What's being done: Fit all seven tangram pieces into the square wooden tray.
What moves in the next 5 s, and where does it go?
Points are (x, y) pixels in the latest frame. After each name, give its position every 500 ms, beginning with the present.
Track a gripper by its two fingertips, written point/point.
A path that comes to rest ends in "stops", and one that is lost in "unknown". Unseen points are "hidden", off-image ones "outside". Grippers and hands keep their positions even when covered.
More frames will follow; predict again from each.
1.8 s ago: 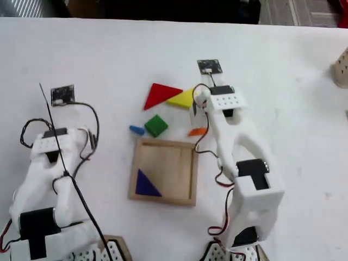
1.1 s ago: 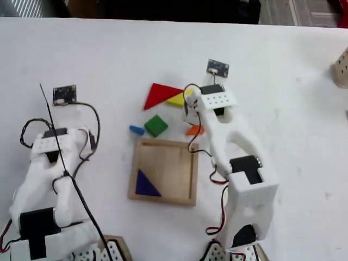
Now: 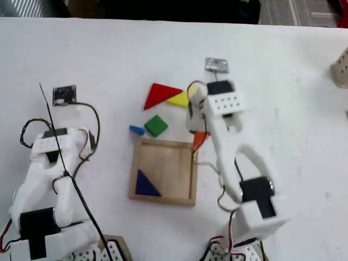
orange parallelogram: (203, 135) (179, 164) (173, 171) (172, 172) (171, 173) (171, 173) (171, 173) (171, 173) (171, 173) (171, 174) (171, 178)
left gripper: (82, 148)/(87, 147) (82, 148)/(87, 147) (86, 148)/(91, 148) (91, 148)/(96, 148) (96, 148)/(101, 148) (118, 160)/(122, 161) (139, 171)/(144, 174) (161, 183)/(165, 187) (163, 179)/(167, 183) (162, 173)/(166, 176) (160, 170)/(165, 173)
right gripper: (197, 132)/(212, 134) (174, 168)/(187, 162) (189, 179)/(202, 174) (214, 183)/(228, 181) (239, 187)/(253, 189) (241, 191)/(253, 193) (244, 196)/(253, 196) (246, 200)/(253, 200) stops

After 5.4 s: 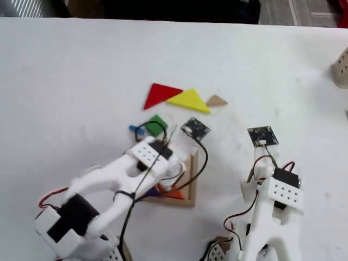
orange parallelogram: (167, 190) (167, 190) (172, 197) (172, 197) (173, 200) (173, 206) (173, 207) (173, 207) (173, 206) (169, 199) (165, 193)
square wooden tray: (164, 172) (164, 172) (164, 178) (164, 179) (164, 181) (165, 187) (165, 188) (165, 188) (164, 187) (163, 180) (161, 174)
dark blue triangle: (145, 187) (145, 187) (146, 194) (146, 194) (146, 197) (147, 203) (147, 204) (146, 203) (146, 202) (143, 193) (140, 186)
left gripper: (160, 179)/(164, 182) (156, 173)/(160, 177) (156, 187)/(160, 191) (154, 179)/(158, 183) (157, 187)/(161, 191) (158, 188)/(162, 192) (135, 170)/(139, 173) (131, 162)/(136, 164) (135, 157)/(140, 159) (138, 147)/(143, 149) (137, 140)/(142, 142)

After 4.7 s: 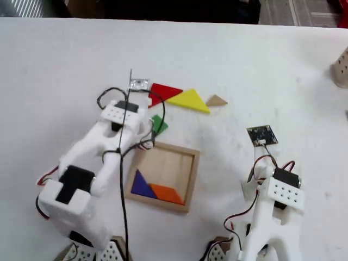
left gripper: (140, 142)/(145, 144) (135, 139)/(140, 140) (120, 141)/(125, 143) (95, 137)/(100, 137) stops
right gripper: (246, 200)/(253, 200) (246, 200)/(253, 200) (246, 200)/(253, 200) (250, 190)/(258, 191) (263, 170)/(275, 172) (237, 147)/(248, 139) (228, 130)/(232, 113) (222, 118)/(222, 98) (216, 113)/(216, 97) (217, 107)/(219, 96) (215, 105)/(221, 95)

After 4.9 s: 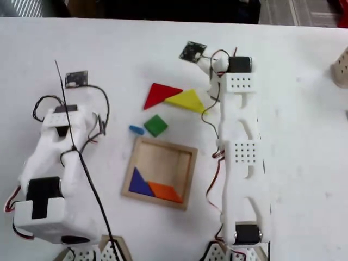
small tan triangle: hidden hidden (189, 144) hidden hidden hidden hidden (161, 171) (161, 171) (161, 171) (162, 176)
left gripper: (92, 135)/(98, 135) (92, 135)/(98, 135) (92, 135)/(98, 135) (92, 135)/(98, 135) (92, 135)/(98, 135) (92, 135)/(98, 135) (92, 135)/(98, 135) (96, 137)/(102, 137) (122, 148)/(127, 149) (152, 161)/(157, 164) (163, 170)/(167, 174)
right gripper: (217, 102)/(223, 91) (204, 121)/(211, 110) (184, 148)/(191, 137) (165, 175)/(169, 163) (160, 182)/(163, 169) (163, 177)/(168, 163) (168, 168)/(177, 156) (198, 166)/(209, 157) (241, 188)/(251, 186) (247, 197)/(255, 197) (247, 197)/(255, 196)

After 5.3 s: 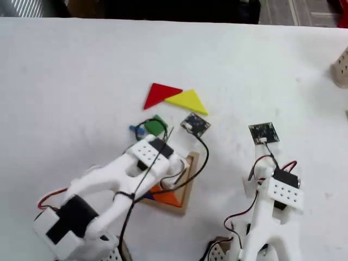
left gripper: (163, 179)/(167, 182) (155, 172)/(160, 175) (159, 179)/(163, 183) (158, 181)/(162, 184) (140, 167)/(145, 170) (119, 149)/(125, 151) (111, 139)/(117, 140) (123, 128)/(132, 131) (153, 125)/(174, 136) (148, 120)/(166, 136) (150, 122)/(164, 139)

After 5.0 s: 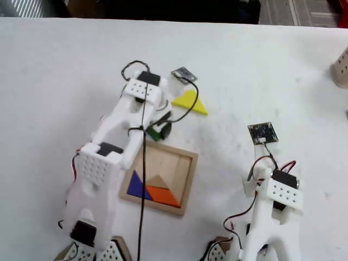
green square: (156, 129) hidden hidden hidden (156, 122) (156, 122) (157, 122) (157, 122) (157, 124) (158, 126) (158, 127)
left gripper: (150, 122)/(164, 139) (154, 119)/(163, 131) (154, 117)/(164, 133) (154, 115)/(164, 135) (154, 113)/(164, 135) (155, 111)/(161, 132) (156, 114)/(157, 138) (156, 114)/(156, 130) (157, 116)/(157, 133) (159, 118)/(158, 136) (160, 119)/(158, 138)

